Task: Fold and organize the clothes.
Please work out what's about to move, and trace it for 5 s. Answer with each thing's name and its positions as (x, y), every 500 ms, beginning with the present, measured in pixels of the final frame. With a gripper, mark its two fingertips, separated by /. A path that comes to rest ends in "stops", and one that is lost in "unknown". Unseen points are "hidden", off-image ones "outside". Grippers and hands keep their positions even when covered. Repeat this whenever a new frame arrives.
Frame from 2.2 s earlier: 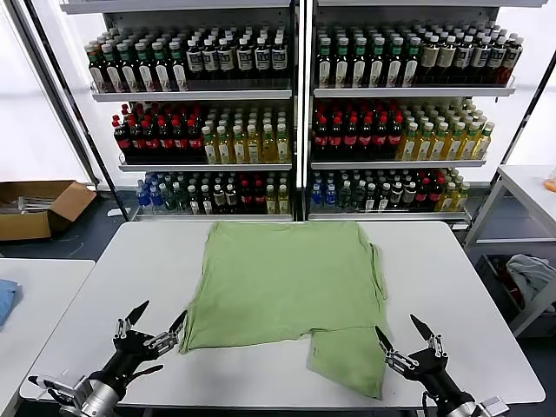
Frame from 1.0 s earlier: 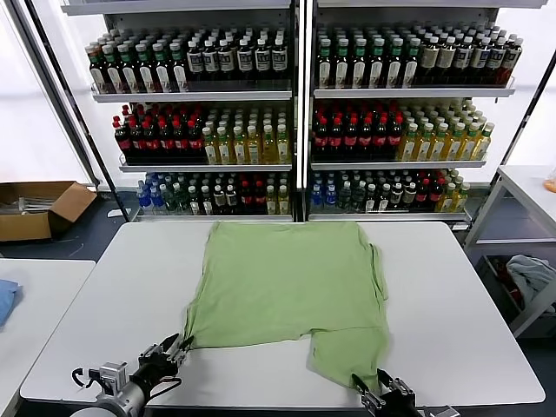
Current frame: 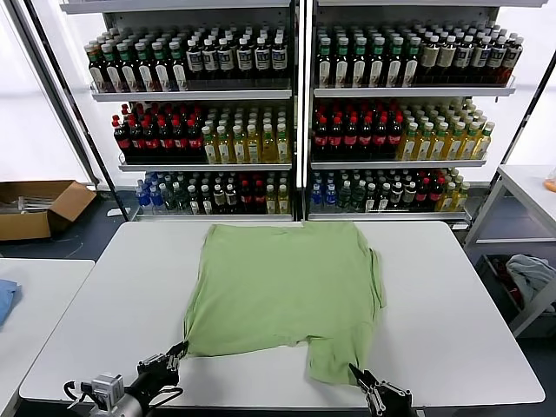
green shirt: (288, 295) (288, 287) (287, 279) (287, 275) (287, 274) (288, 273) (288, 275) (284, 291) (278, 314) (275, 326) (275, 326)
robot's left gripper: (186, 341)/(188, 341) (181, 320)/(183, 320) (183, 286)/(185, 286) (184, 273)/(186, 273) (169, 284)/(187, 282) (184, 296)/(198, 295) (194, 302)/(196, 302) (183, 321)/(185, 321) (162, 370)/(165, 370) (139, 341)/(164, 342) (150, 294)/(181, 298)
robot's right gripper: (350, 369)/(347, 370) (354, 348)/(352, 349) (367, 291)/(365, 291) (362, 266)/(355, 267) (377, 277)/(352, 282) (374, 306)/(353, 311) (365, 313)/(362, 313) (372, 327)/(369, 328) (379, 361)/(373, 364) (388, 317)/(363, 327) (373, 257)/(347, 265)

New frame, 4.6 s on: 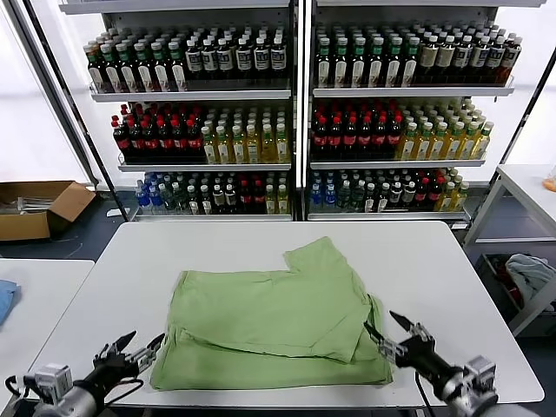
green shirt: (275, 326) (275, 326) (275, 326) (275, 326) (275, 326) (274, 324) (272, 321) (271, 330) (272, 343) stops
robot's left gripper: (138, 330)/(167, 332) (154, 287)/(184, 291) (169, 270)/(196, 272) (179, 271)/(204, 273) (190, 272)/(200, 273) (194, 272)/(196, 272) (186, 255)/(187, 255) (178, 276)/(180, 276) (173, 316)/(177, 316) (150, 325)/(175, 325) (155, 345)/(188, 341)
robot's right gripper: (389, 301)/(361, 312) (368, 250)/(342, 258) (345, 238)/(321, 244) (335, 246)/(313, 252) (325, 250)/(317, 252) (320, 246)/(318, 246) (324, 242)/(322, 242) (341, 272)/(339, 273) (366, 318)/(363, 319) (412, 302)/(391, 304) (432, 298)/(401, 300)

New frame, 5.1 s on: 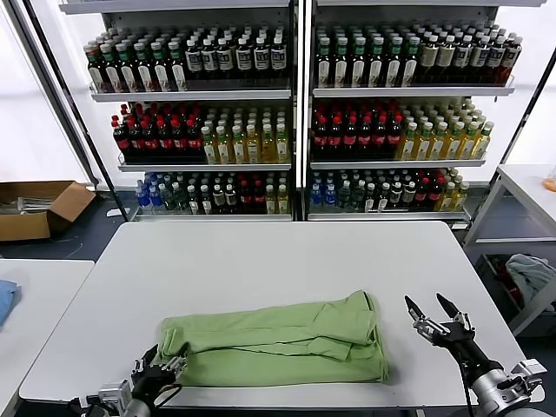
green shirt: (273, 345) (266, 344) (250, 342) (218, 337) (186, 333) (173, 333) stops
robot's left gripper: (159, 347)/(188, 344) (176, 345)/(184, 345) (134, 321)/(136, 321) (38, 281)/(41, 281) (118, 274)/(121, 274) (195, 313)/(198, 314) (191, 302)/(214, 309) (127, 308)/(161, 309) (131, 319)/(159, 317) (143, 318)/(153, 316) (99, 301)/(102, 300)
robot's right gripper: (433, 297)/(403, 298) (432, 290)/(401, 290) (428, 284)/(397, 284) (426, 284)/(395, 284) (424, 284)/(392, 286) (418, 281)/(386, 284) (411, 284)/(380, 287) (409, 287)/(378, 290) (408, 281)/(376, 285) (409, 278)/(378, 282) (407, 276)/(376, 279)

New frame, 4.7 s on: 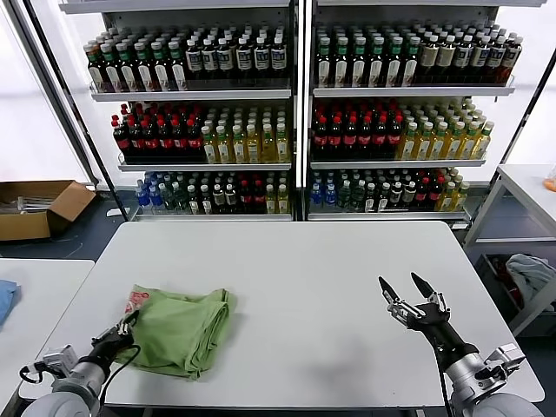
green shirt: (174, 332) (174, 330) (174, 329) (174, 328) (191, 327) (209, 326) (227, 325) (247, 323) (287, 320) (297, 320) (297, 320)
robot's left gripper: (137, 311)/(140, 311) (56, 294)/(58, 293) (75, 281)/(78, 280) (220, 315)/(222, 315) (259, 293)/(268, 289) (212, 281)/(236, 270) (159, 280)/(186, 266) (144, 282)/(171, 266) (135, 283)/(162, 267) stops
robot's right gripper: (408, 277)/(377, 280) (408, 276)/(377, 278) (410, 277)/(379, 280) (412, 286)/(379, 290) (393, 297)/(359, 303) (334, 308)/(303, 316) (284, 320)/(262, 327) (284, 326)/(280, 327) (340, 319)/(335, 321) (340, 296)/(317, 306) (336, 301)/(306, 310)

